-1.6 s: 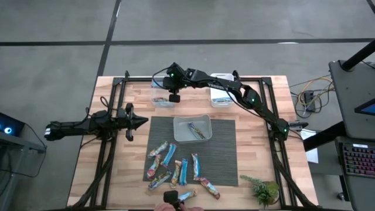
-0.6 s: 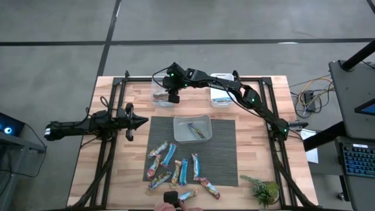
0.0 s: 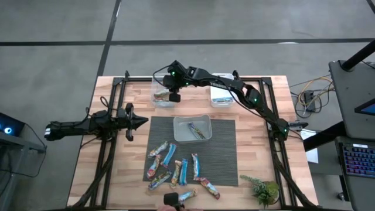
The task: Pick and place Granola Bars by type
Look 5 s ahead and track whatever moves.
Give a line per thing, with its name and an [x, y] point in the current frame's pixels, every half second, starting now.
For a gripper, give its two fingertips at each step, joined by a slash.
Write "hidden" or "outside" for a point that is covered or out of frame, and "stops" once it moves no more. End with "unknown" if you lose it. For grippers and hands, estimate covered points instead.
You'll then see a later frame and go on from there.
robot's right gripper: [166, 88]/[166, 86] [168, 87]/[168, 87] [173, 101]/[173, 101] [186, 119]/[186, 119] [204, 141]/[204, 141] [210, 162]/[210, 162] [217, 176]/[217, 176] [224, 185]/[224, 185] [218, 180]/[218, 180] [217, 176]/[217, 176] [216, 179]/[218, 175]

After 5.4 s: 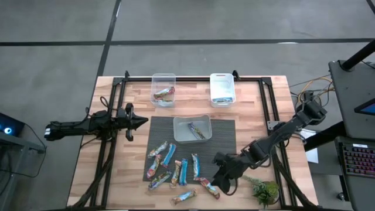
robot's right gripper: [211, 185]/[213, 179] [205, 193]/[208, 187] [206, 191]/[209, 185] [206, 193]/[210, 186] [208, 190]/[211, 184] [206, 190]/[211, 182] [205, 192]/[211, 180] [204, 193]/[210, 181] [204, 191]/[210, 181] stops

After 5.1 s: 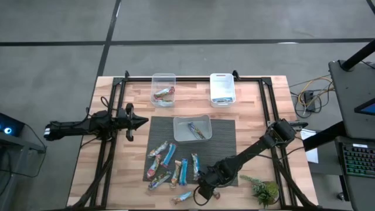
red and blue granola bar: [210, 188] [211, 186] [211, 186] [210, 185] [205, 176] [197, 158] [191, 138] [189, 112] [186, 92] [176, 80] [168, 76]
robot's right gripper: [206, 189]/[210, 182] [207, 188]/[209, 183] [207, 187]/[209, 184] [206, 186]/[208, 184] [200, 176]/[201, 173] [192, 157]/[193, 155] [186, 135]/[186, 133] [183, 108]/[184, 107] [182, 90]/[183, 88] [172, 76]/[173, 75] [165, 72]/[166, 70]

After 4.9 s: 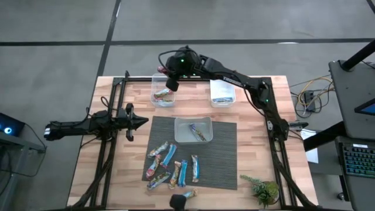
red and blue granola bar: [168, 75] [166, 79] [165, 83] [164, 86] stops
robot's right gripper: [165, 72]/[166, 70] [164, 75]/[164, 73] [161, 82]/[161, 80] [160, 83]/[160, 81] [161, 85]/[162, 83] [162, 85]/[162, 83] [162, 88]/[162, 84] [162, 88]/[162, 83] [162, 86]/[163, 84] [164, 88]/[164, 88] [173, 104]/[173, 104]

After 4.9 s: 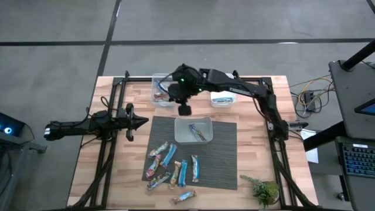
robot's right gripper: [170, 100]/[170, 100] [182, 124]/[182, 124] [196, 145]/[196, 145] [209, 156]/[209, 156] [214, 165]/[214, 165] [203, 163]/[203, 163] [201, 165]/[201, 165] [205, 166]/[201, 164] [206, 167]/[197, 165] [204, 168]/[195, 166] [201, 168]/[193, 167]

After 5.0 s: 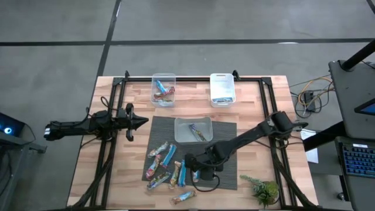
blue and white granola bar: [195, 169] [195, 169] [195, 169] [196, 169] [195, 169] [194, 168] [192, 161] [188, 146] [184, 132] [193, 114] [207, 99]
robot's right gripper: [201, 168]/[193, 167] [200, 167]/[192, 166] [200, 167]/[192, 166] [199, 166]/[192, 165] [197, 166]/[194, 166] [196, 166]/[194, 165] [191, 162]/[189, 161] [188, 151]/[186, 150] [186, 130]/[185, 129] [193, 115]/[192, 113] [209, 100]/[209, 98]

